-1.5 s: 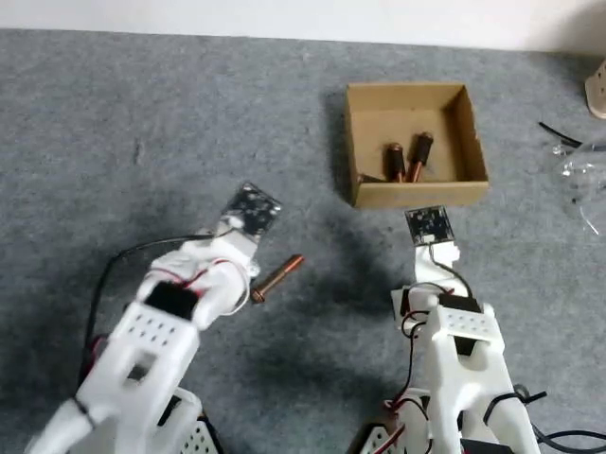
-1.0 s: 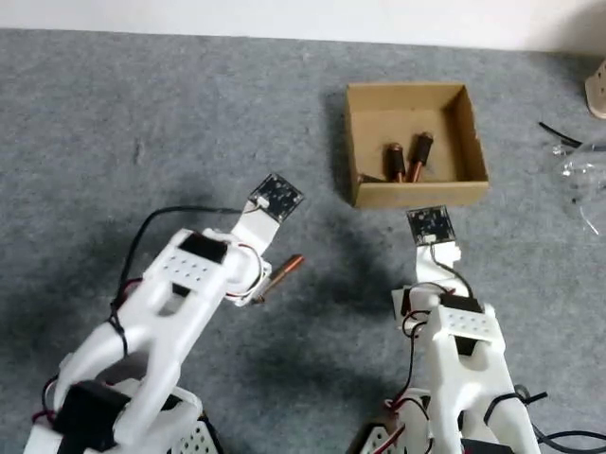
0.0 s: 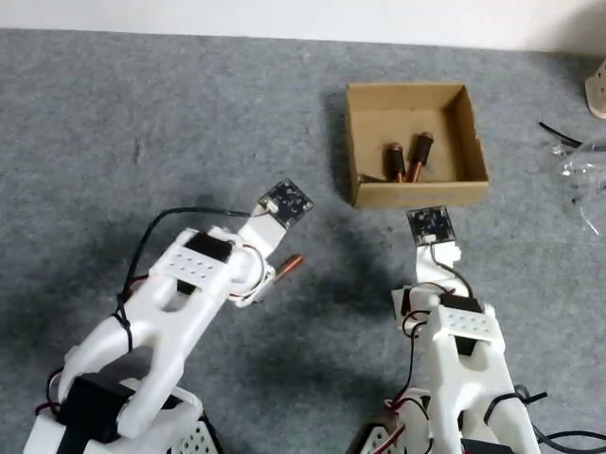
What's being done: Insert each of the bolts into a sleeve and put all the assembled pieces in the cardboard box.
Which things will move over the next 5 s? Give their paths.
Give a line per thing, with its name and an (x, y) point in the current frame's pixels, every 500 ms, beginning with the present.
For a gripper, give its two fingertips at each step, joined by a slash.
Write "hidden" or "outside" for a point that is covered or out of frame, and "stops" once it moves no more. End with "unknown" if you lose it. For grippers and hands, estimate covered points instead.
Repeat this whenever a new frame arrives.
copper bolt: (277, 277) (276, 280) (276, 282) (275, 285) (274, 282) (274, 281) (210, 214) (217, 249) (224, 285) (228, 307) (227, 308)
left gripper: (253, 282)/(263, 296) (253, 282)/(261, 296) (252, 282)/(259, 296) (252, 283)/(257, 296) (252, 279)/(255, 291) (256, 277)/(258, 289) (201, 212)/(210, 224) (204, 241)/(212, 263) (208, 269)/(213, 301) (212, 287)/(224, 322) (216, 289)/(250, 314)

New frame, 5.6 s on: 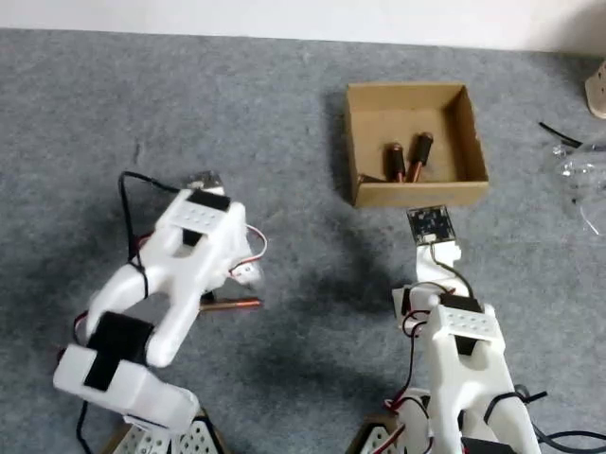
copper bolt: (228, 305) (227, 313) (227, 313) (227, 313) (225, 304) (218, 284) (208, 258) (208, 242) (210, 247) (210, 247) (210, 235)
left gripper: (208, 297)/(248, 291) (210, 302)/(239, 286) (210, 300)/(241, 315) (212, 299)/(233, 338) (211, 298)/(221, 321) (204, 281)/(209, 295) (193, 253)/(195, 269) (187, 234)/(196, 262) (175, 214)/(207, 207) (190, 247)/(223, 228) (198, 258)/(225, 237)

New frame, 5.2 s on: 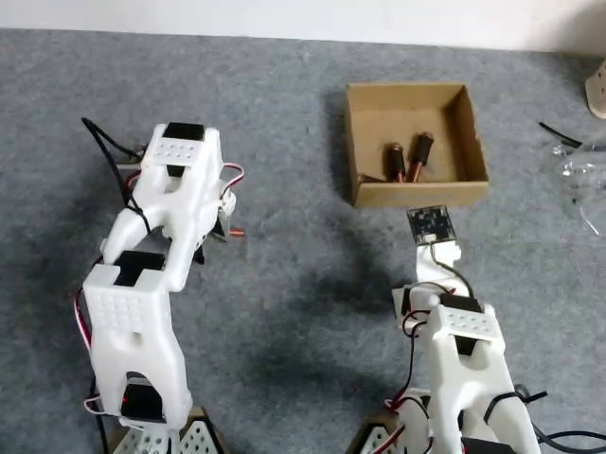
copper bolt: (210, 231) (210, 231) (210, 232) (210, 233) (207, 235) (203, 239) (206, 230) (198, 247) (196, 254) (199, 250) (201, 250)
left gripper: (201, 263)/(225, 240) (201, 249)/(220, 230) (199, 250)/(219, 230) (198, 252)/(219, 230) (197, 248)/(214, 231) (195, 242)/(207, 234) (197, 231)/(210, 223) (189, 241)/(204, 235) (188, 248)/(204, 243) (194, 246)/(208, 241) (197, 244)/(211, 240)
right gripper: (410, 312)/(428, 310) (410, 312)/(428, 310) (410, 312)/(428, 310) (410, 312)/(428, 310) (410, 312)/(428, 310) (410, 312)/(428, 310) (410, 312)/(428, 310) (410, 312)/(428, 310) (410, 312)/(428, 310) (410, 312)/(428, 310) (405, 298)/(425, 297)

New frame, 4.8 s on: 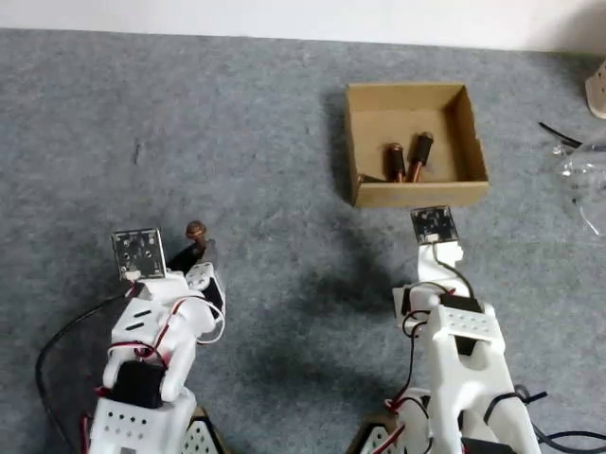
copper bolt: (201, 250) (201, 250) (201, 250) (195, 204) (221, 199) (251, 217) (267, 230) (284, 242) (297, 252) (308, 260) (321, 265)
black sleeve: hidden (410, 288) (339, 260) (307, 262) (300, 267) (302, 268) (304, 268) (305, 268) (308, 267) (312, 265) (319, 262)
left gripper: (197, 244)/(211, 240) (197, 244)/(211, 240) (197, 244)/(211, 240) (187, 201)/(202, 194) (211, 196)/(228, 189) (240, 213)/(258, 209) (256, 224)/(273, 222) (273, 236)/(289, 234) (248, 232)/(268, 225) (196, 217)/(223, 201) (159, 205)/(188, 185)
right gripper: (410, 311)/(428, 310) (399, 279)/(419, 277) (323, 249)/(344, 238) (289, 254)/(309, 240) (281, 261)/(301, 247) (283, 262)/(303, 247) (285, 261)/(305, 247) (286, 261)/(307, 246) (289, 260)/(310, 245) (293, 257)/(314, 242) (301, 253)/(323, 238)

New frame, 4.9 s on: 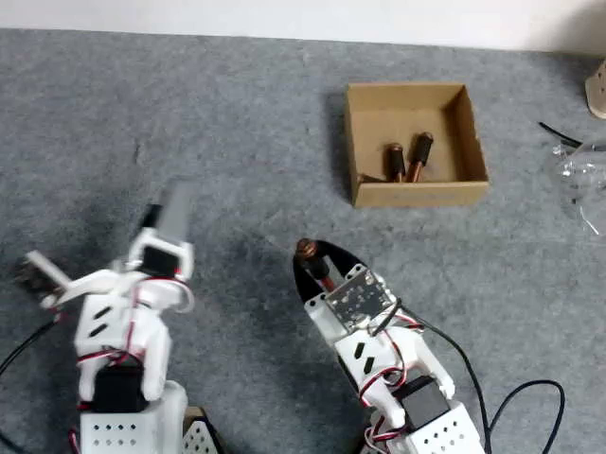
copper bolt: (316, 267) (341, 257) (363, 249) (372, 223) (392, 159) (406, 155) (408, 157) (404, 157) hidden hidden (403, 157)
black sleeve: (314, 264) (339, 254) (362, 247) (371, 223) (392, 159) (406, 155) (408, 157) (404, 159) hidden hidden (403, 159)
copper bolt with black sleeve: (397, 166) (397, 166) (397, 166) (397, 166) hidden (397, 166) (394, 167) (383, 169) (381, 169) hidden (381, 169)
left gripper: (154, 205)/(187, 182) (179, 205)/(192, 199) (192, 210)/(198, 211) stops
right gripper: (295, 255)/(317, 240) (321, 245)/(344, 231) (344, 236)/(369, 225) (355, 216)/(379, 207) (376, 151)/(400, 146) (396, 152)/(417, 150) (397, 152)/(421, 152) (395, 144)/(426, 145) (382, 151)/(415, 148) (365, 180)/(400, 171) (356, 239)/(387, 234)

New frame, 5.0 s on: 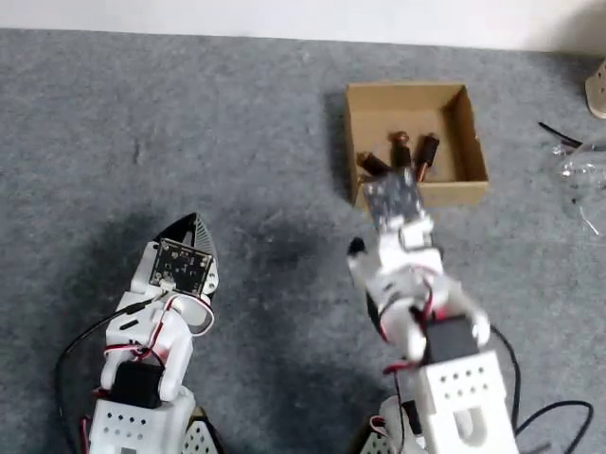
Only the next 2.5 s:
left gripper: (194, 214)/(200, 215) (194, 214)/(200, 215) (187, 248)/(194, 250) (167, 291)/(174, 292) (150, 314)/(157, 315) (144, 320)/(151, 320)
right gripper: (356, 239)/(387, 234) (373, 276)/(401, 270) (373, 306)/(401, 300) (373, 321)/(401, 315) stops

